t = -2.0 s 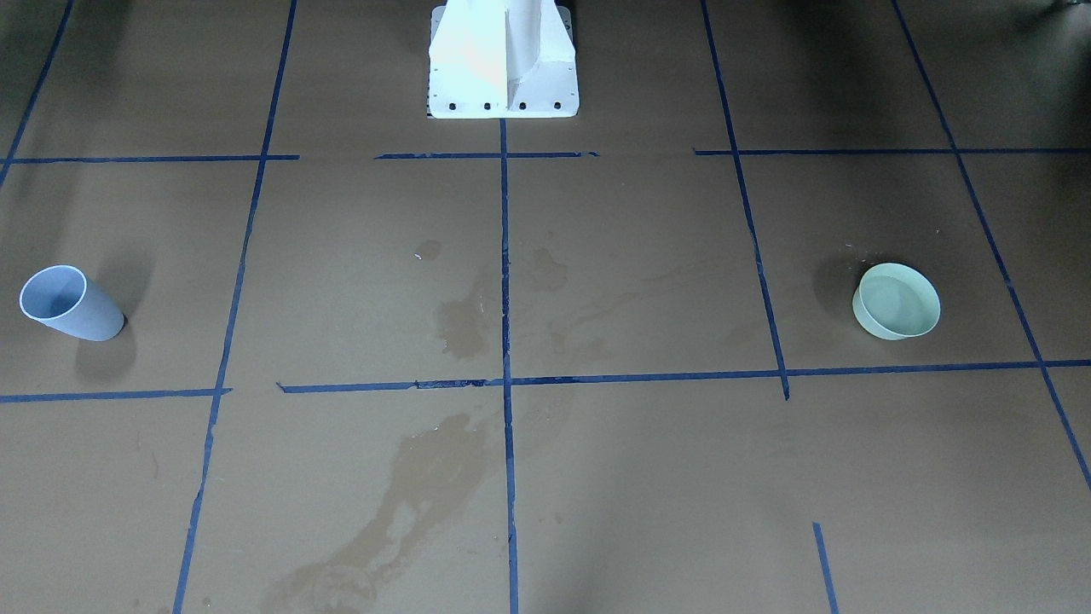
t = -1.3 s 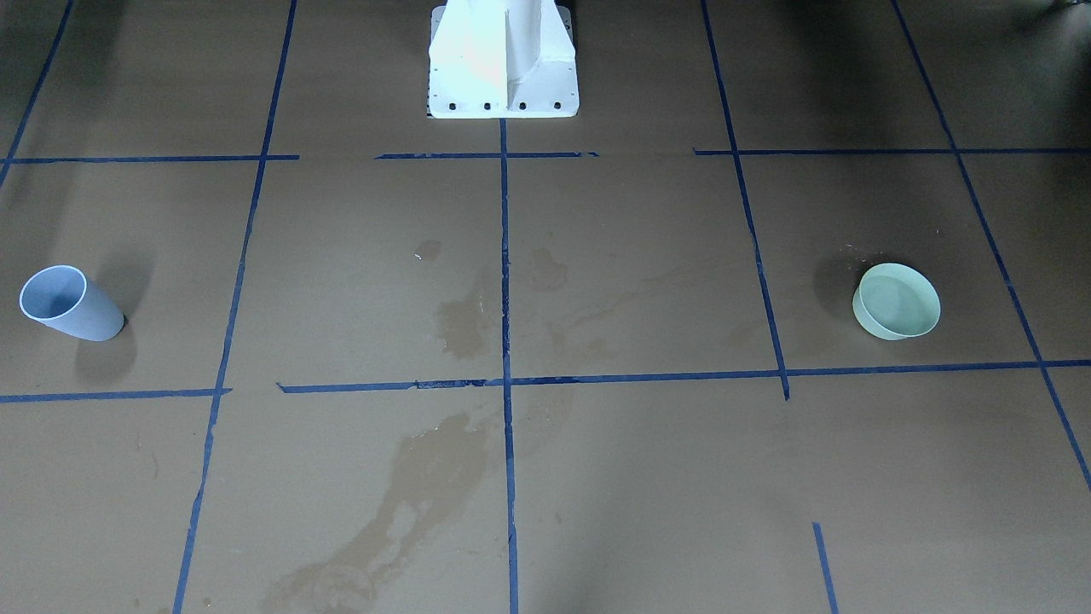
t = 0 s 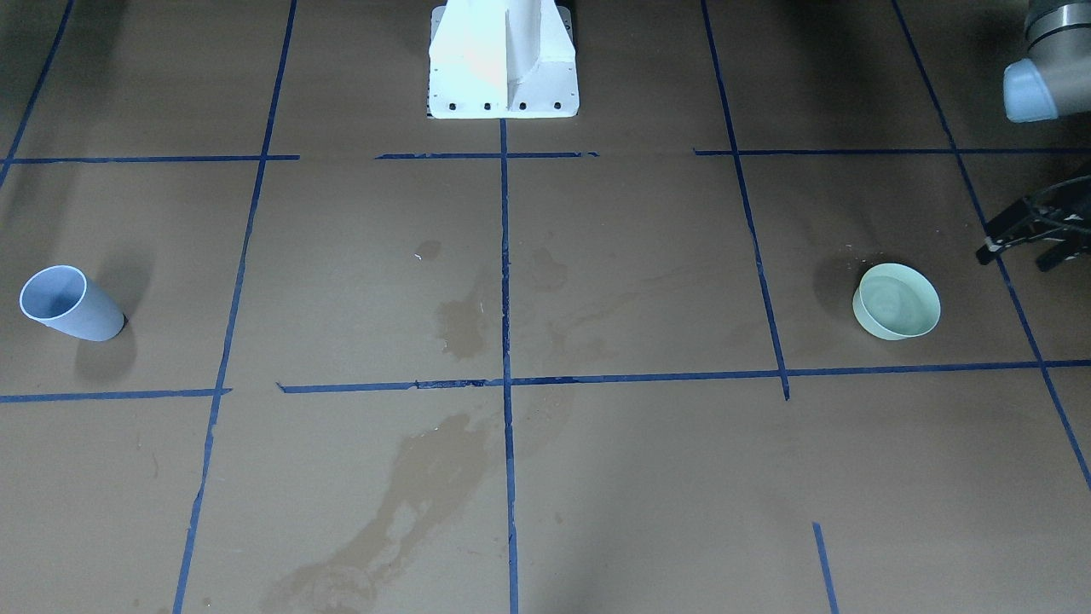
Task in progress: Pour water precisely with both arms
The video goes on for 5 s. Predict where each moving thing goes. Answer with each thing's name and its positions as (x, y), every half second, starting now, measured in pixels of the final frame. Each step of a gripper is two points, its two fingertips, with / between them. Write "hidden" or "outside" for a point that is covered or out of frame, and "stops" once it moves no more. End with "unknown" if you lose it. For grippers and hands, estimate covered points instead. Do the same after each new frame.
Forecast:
pale green bowl: (897, 300) (897, 300) (897, 300) (897, 300) (889, 298) (868, 293) (758, 283) (642, 268) (553, 262) (525, 279) (506, 290)
robot's left gripper: (1039, 267)/(982, 261) (982, 281)/(930, 278) (964, 288)/(913, 287) (936, 294)/(890, 292) (908, 298)/(902, 298) (893, 302)/(890, 302) (817, 295)/(815, 295) (655, 264)/(653, 264) (585, 266)/(583, 266) (548, 287)/(546, 287) (544, 296)/(539, 296)

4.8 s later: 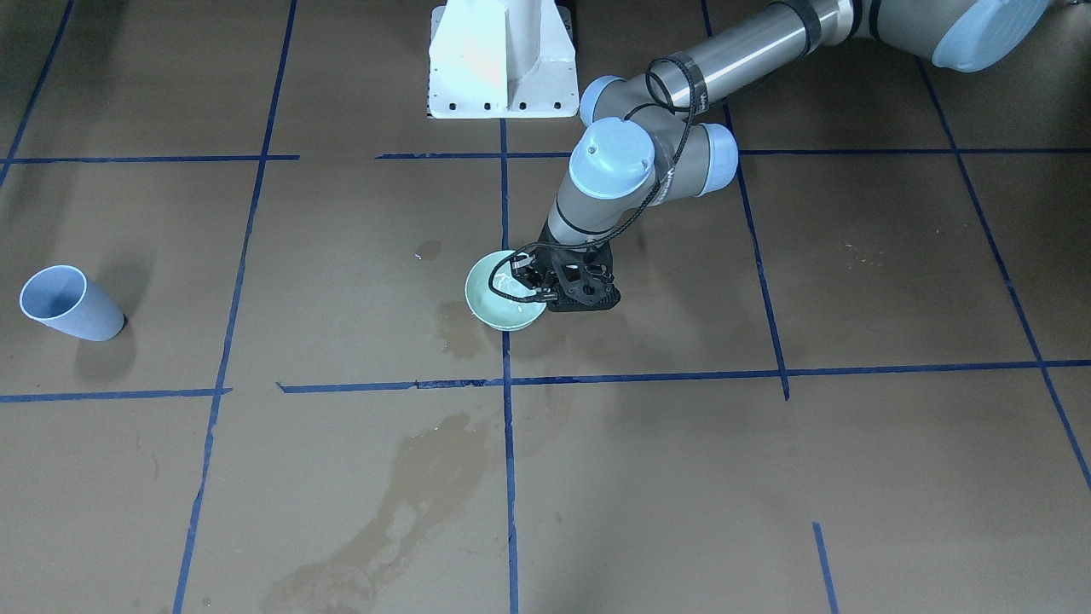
robot's left gripper: (543, 293)/(541, 294) (552, 296)/(531, 296) (609, 287)/(551, 286) (697, 294)/(639, 289) (709, 293)/(651, 288) stops
robot's right gripper: outside outside outside outside (12, 196)/outside (76, 214)/(8, 225) (96, 240)/(30, 249) (110, 261)/(44, 267) (125, 293)/(59, 297) (125, 303)/(59, 306) (123, 307)/(57, 311)

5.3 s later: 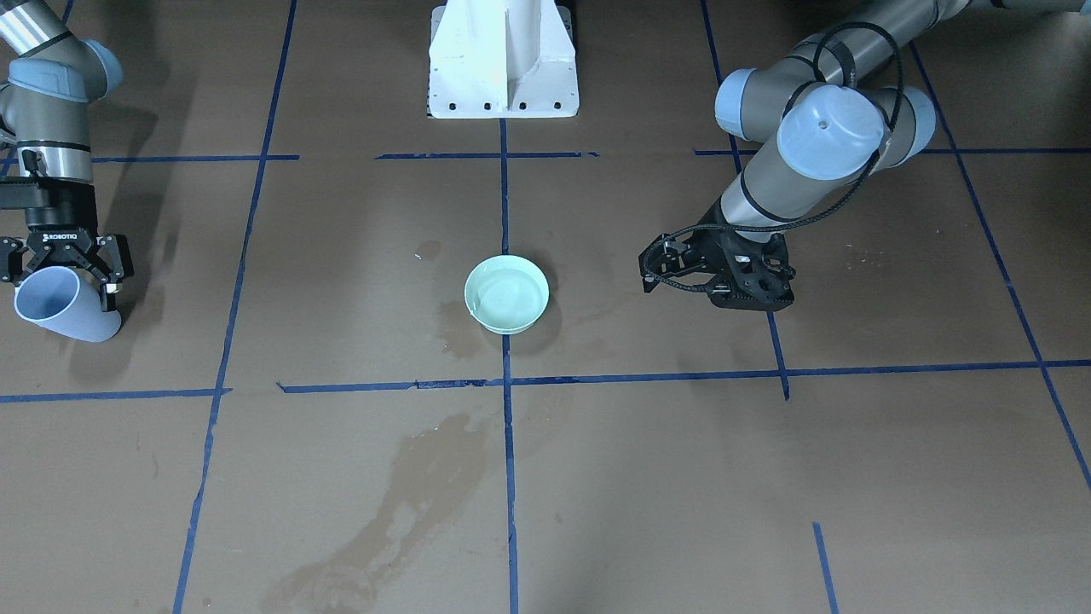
light blue cup: (68, 305) (67, 310) (66, 311) (66, 302) (142, 306) (256, 318) (359, 304) (407, 285) (409, 281) stops
robot's right gripper: (109, 312)/(41, 315) (118, 330)/(50, 332) (110, 336)/(55, 338) (104, 333)/(43, 336) (185, 339)/(120, 348) (289, 354)/(226, 362) (386, 334)/(327, 334) (429, 315)/(378, 309) (428, 307)/(386, 296) (416, 306)/(387, 291) (411, 306)/(392, 290)

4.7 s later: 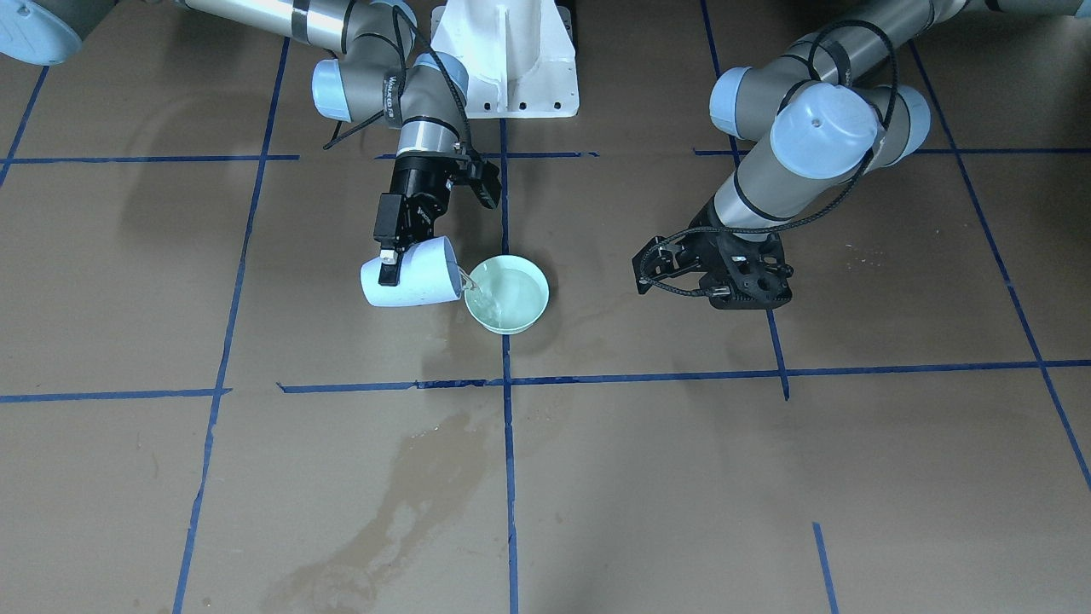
light blue cup: (413, 275) (414, 274) (415, 273) (417, 271) (421, 266) (425, 261) (430, 255) (437, 249) (375, 252) (278, 258) (181, 264)
robot's right gripper: (412, 306)/(388, 291) (412, 305)/(395, 290) (411, 305)/(398, 289) (411, 304)/(400, 289) (412, 304)/(401, 289) (419, 301)/(407, 285) (434, 288)/(404, 276) (456, 281)/(403, 281) (460, 280)/(405, 288) (366, 300)/(309, 304) (231, 295)/(172, 300)

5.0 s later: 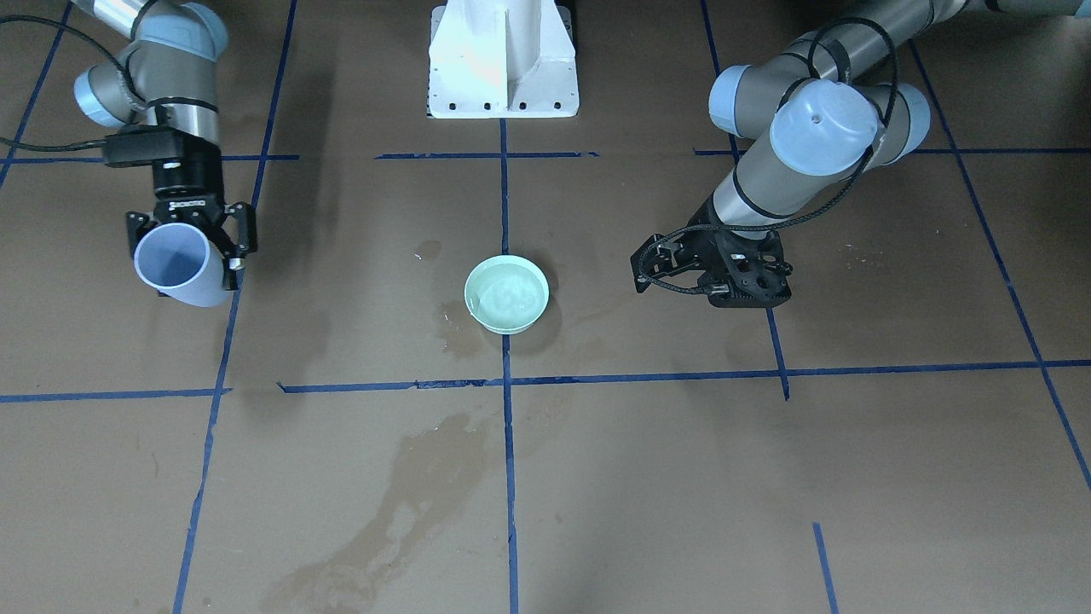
light blue cup: (181, 264) (138, 276) (94, 288) (80, 294) (79, 297) (82, 297) (92, 294) stops
robot's right gripper: (231, 295)/(172, 300) (159, 316)/(103, 322) (128, 318)/(71, 322) (132, 313)/(64, 319) (130, 313)/(62, 318) (118, 308)/(53, 315) (145, 292)/(83, 303) (152, 262)/(93, 276) (99, 233)/(41, 251) (65, 218)/(6, 238) (12, 235)/outside

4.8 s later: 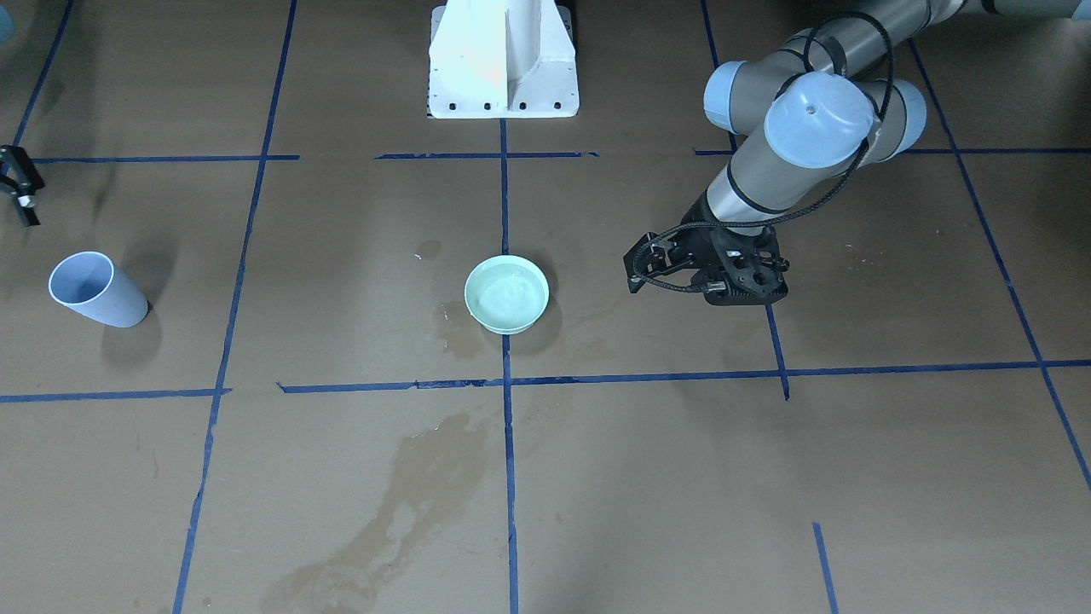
pale green bowl: (506, 293) (506, 293) (506, 293) (506, 293) (506, 293) (506, 293) (506, 293) (506, 293) (518, 294) (552, 297) (585, 299)
robot's left gripper: (690, 287)/(633, 287) (686, 286)/(628, 287) (681, 286)/(623, 287) (676, 286)/(618, 286) (646, 280)/(588, 283) (582, 275)/(527, 283) (565, 276)/(514, 284) (547, 285)/(535, 287) (541, 286)/(539, 286) (545, 289)/(543, 289) (599, 294)/(597, 294)
robot's right gripper: (35, 227)/outside outside outside outside outside outside stops

